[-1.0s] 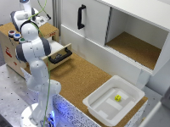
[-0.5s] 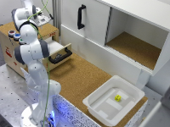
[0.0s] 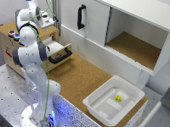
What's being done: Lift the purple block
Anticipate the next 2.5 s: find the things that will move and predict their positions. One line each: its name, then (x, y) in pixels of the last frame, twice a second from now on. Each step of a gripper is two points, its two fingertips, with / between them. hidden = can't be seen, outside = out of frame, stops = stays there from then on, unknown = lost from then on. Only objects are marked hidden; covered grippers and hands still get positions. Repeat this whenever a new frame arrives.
gripper: (47, 29)/(38, 33) (51, 36)/(43, 40) (52, 40)/(44, 44) (52, 43)/(45, 46) (52, 44)/(45, 47) (51, 44)/(46, 47)

